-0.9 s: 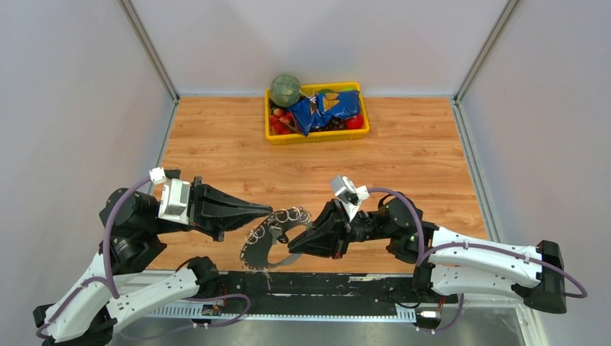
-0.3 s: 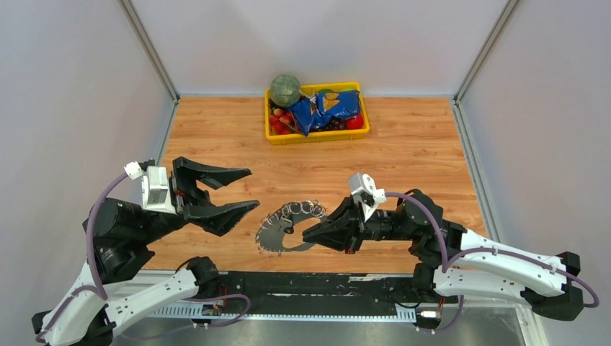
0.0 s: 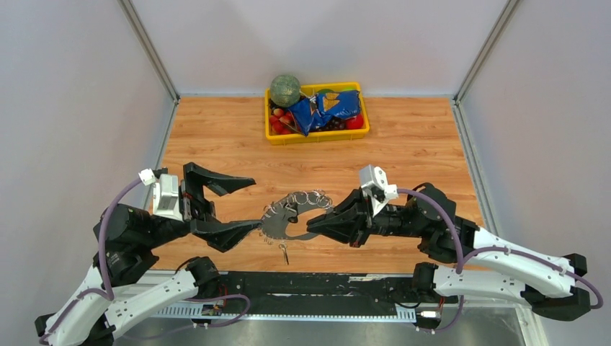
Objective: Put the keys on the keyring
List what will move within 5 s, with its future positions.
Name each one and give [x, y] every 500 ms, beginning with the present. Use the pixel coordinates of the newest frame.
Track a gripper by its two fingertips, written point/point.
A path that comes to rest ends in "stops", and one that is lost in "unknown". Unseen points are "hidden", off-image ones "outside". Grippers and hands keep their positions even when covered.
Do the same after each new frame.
large metal keyring plate with tagged keys: [295, 216] [288, 211] [285, 211] [290, 211] [290, 204] [275, 189] [274, 188] [274, 191] [271, 190] [266, 188] [291, 193]
robot's left gripper: [255, 181]/[263, 218] [267, 195]/[270, 233] [277, 216]/[277, 222] [282, 219]/[282, 219] [285, 216]/[285, 216] [271, 199]/[271, 199] [268, 199]/[268, 199] [270, 202]/[270, 202] [268, 203]/[268, 203] [265, 200]/[265, 200] [245, 196]/[248, 200]
robot's right gripper: [307, 226]/[307, 226] [300, 220]/[300, 219] [297, 221]/[297, 220] [304, 226]/[306, 205] [323, 247]/[327, 223] [317, 239]/[320, 221] [305, 214]/[312, 199] [287, 203]/[295, 193] [288, 196]/[291, 193] [286, 189]/[286, 189] [305, 188]/[305, 188]

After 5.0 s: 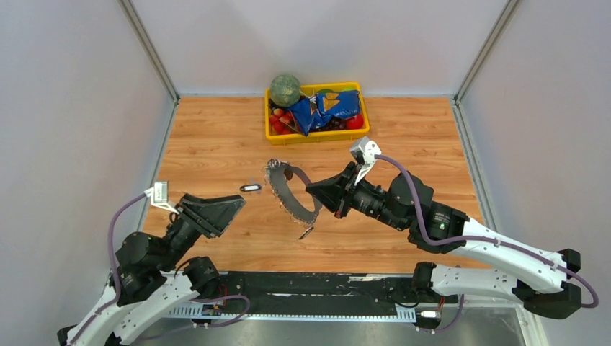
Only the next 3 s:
large metal keyring plate with tagged keys: [293, 193] [307, 204] [318, 208] [316, 209] [317, 212] [320, 217] [320, 217]
robot's left gripper: [240, 195]/[244, 198] [218, 191]/[227, 193] [235, 190]/[248, 194] [247, 190]/[261, 195] [254, 187]/[270, 193] [259, 185]/[276, 190] [247, 162]/[274, 170]
robot's right gripper: [307, 187]/[307, 187] [316, 196]/[316, 196] [320, 199]/[320, 199] [313, 200]/[313, 200] [322, 197]/[323, 197] [335, 186]/[350, 185] [350, 159]/[377, 160]

